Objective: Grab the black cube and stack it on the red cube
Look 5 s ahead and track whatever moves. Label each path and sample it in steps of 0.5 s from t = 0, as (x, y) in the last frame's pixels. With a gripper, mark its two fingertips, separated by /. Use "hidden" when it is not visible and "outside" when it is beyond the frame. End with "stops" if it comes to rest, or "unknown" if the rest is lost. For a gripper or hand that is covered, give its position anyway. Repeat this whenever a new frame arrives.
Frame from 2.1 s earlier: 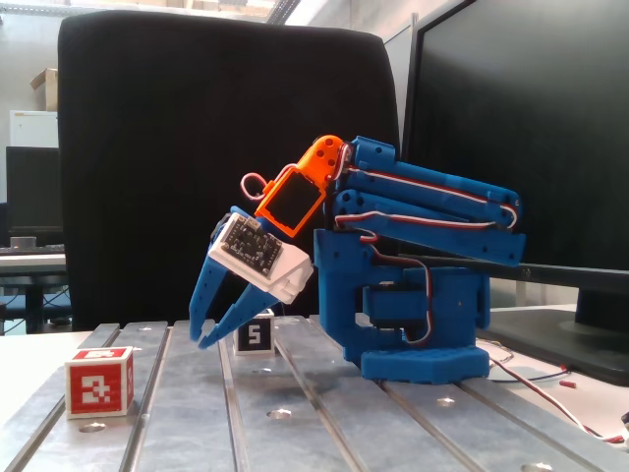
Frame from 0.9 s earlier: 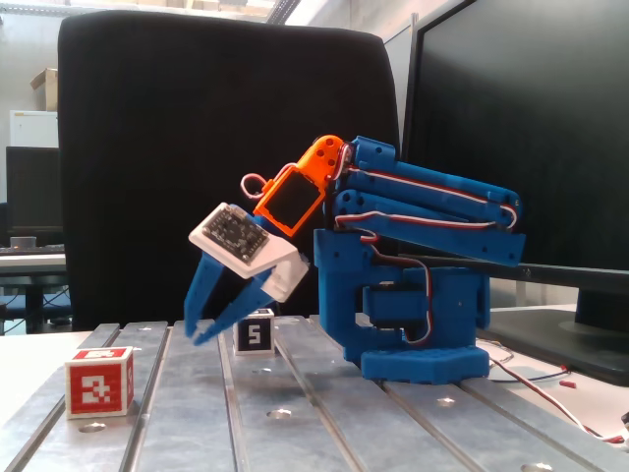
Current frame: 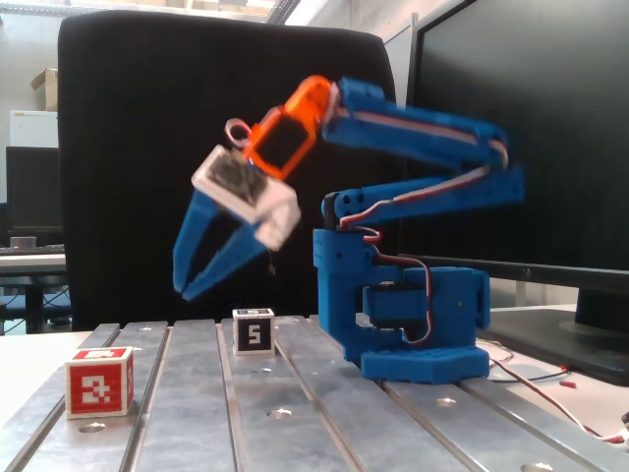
gripper: (179, 294)/(179, 294) (190, 273)/(189, 273) (229, 272)/(229, 272) (260, 297)/(259, 297) (269, 299)/(263, 300) (275, 302)/(237, 307) (276, 312)/(237, 317) (276, 318)/(236, 322) (274, 333)/(234, 337) (274, 338)/(234, 342) (274, 338)/(243, 341)

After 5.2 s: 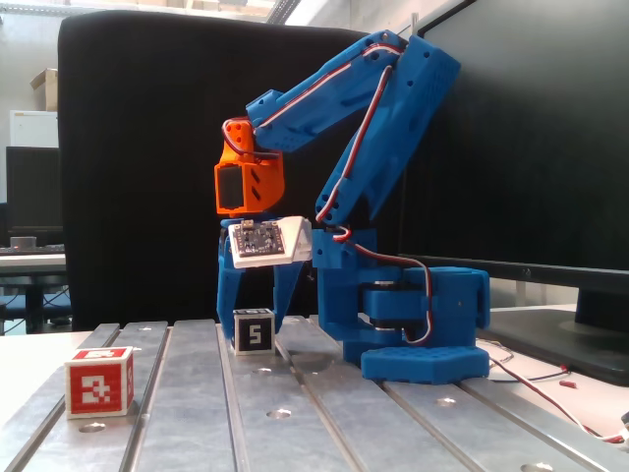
black cube with white 5: (254, 331) (254, 331) (235, 305) (205, 282) (161, 268) (128, 268) (110, 283) (92, 298) (92, 306) (92, 315) (97, 320)
gripper: (274, 338)/(245, 341) (274, 338)/(245, 341) (267, 321)/(239, 324) (226, 289)/(197, 290) (185, 281)/(151, 281) (154, 273)/(114, 275) (144, 286)/(100, 286) (120, 308)/(74, 310) (115, 314)/(70, 316) (121, 325)/(76, 329) (129, 330)/(85, 334)

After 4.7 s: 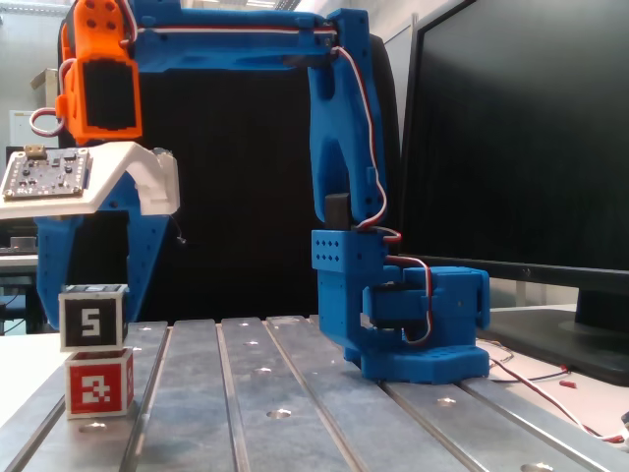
gripper: (123, 327)/(78, 330) (129, 330)/(85, 335) (129, 330)/(85, 335) (130, 331)/(85, 335) (130, 331)/(86, 335) (133, 340)/(88, 345) (136, 343)/(74, 350) (140, 306)/(63, 315) (123, 263)/(48, 266) (119, 252)/(102, 251) (147, 271)/(146, 271)

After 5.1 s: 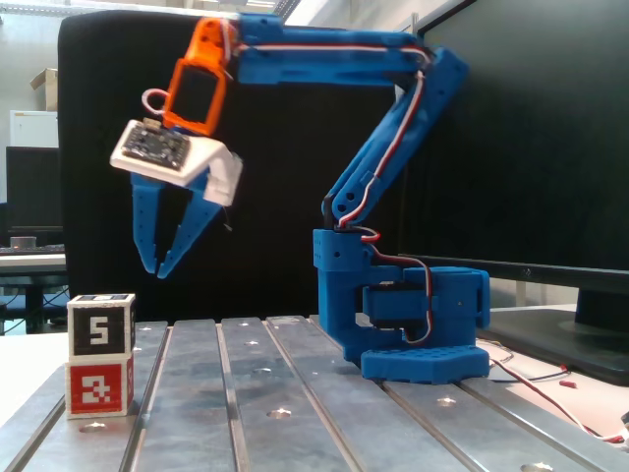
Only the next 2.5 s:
gripper: (153, 275)/(153, 275) (172, 285)/(171, 285) (178, 293)/(178, 292) (191, 329)/(190, 329) (190, 341)/(190, 341) (198, 347)/(198, 347)

